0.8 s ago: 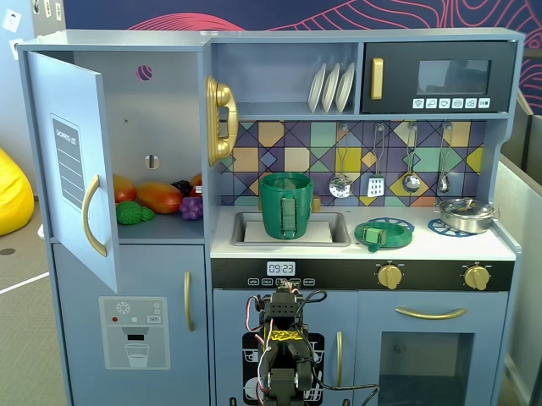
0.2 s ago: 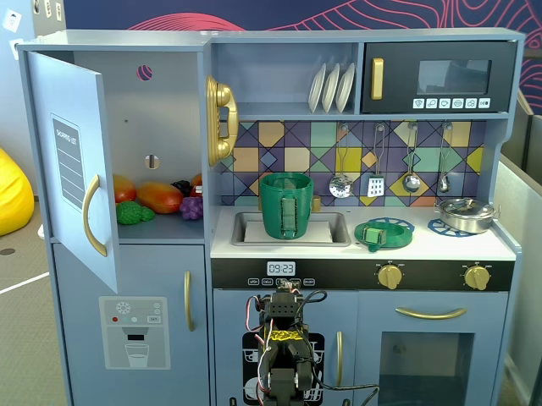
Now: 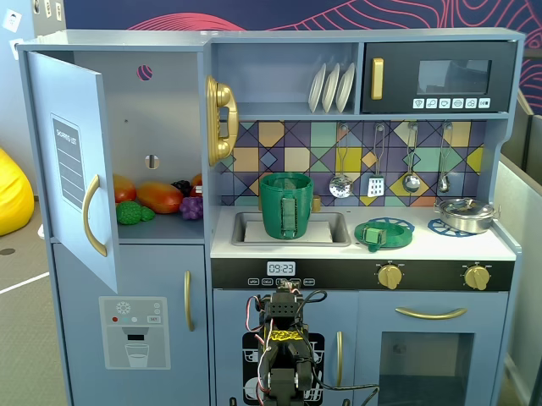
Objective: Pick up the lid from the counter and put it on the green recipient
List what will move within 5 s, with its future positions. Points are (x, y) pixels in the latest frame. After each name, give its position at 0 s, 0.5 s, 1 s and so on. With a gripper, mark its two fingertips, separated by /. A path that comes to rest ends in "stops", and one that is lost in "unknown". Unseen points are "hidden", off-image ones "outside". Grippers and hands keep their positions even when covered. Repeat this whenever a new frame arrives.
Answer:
green plastic lid: (383, 235) (383, 235) (383, 235) (383, 235) (383, 235) (383, 234) (384, 229) (385, 223) (341, 189) (297, 163) (285, 167)
black robot gripper: (285, 290)/(291, 290) (285, 290)/(291, 290) (303, 274)/(322, 276) (324, 260)/(344, 262) (346, 246)/(365, 249) (363, 233)/(383, 237) (365, 228)/(382, 231) (368, 223)/(382, 226) (328, 189)/(342, 191) (290, 164)/(305, 165) (282, 167)/(296, 167)

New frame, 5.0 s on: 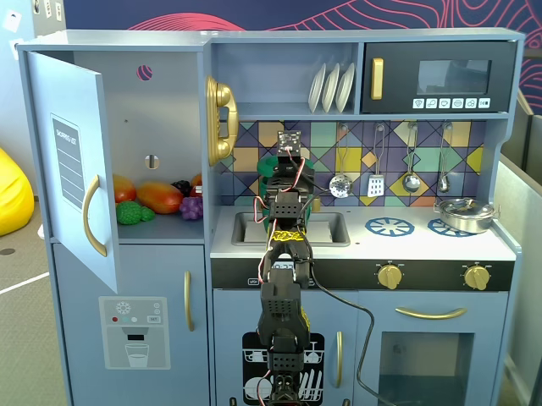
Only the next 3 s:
green plastic lid: (285, 167) (287, 176) stops
black robot gripper: (282, 167)/(296, 167) (283, 174)/(297, 175) (282, 177)/(297, 178) (271, 170)/(295, 173) (272, 201)/(294, 204) (280, 247)/(293, 248) (285, 283)/(292, 283)

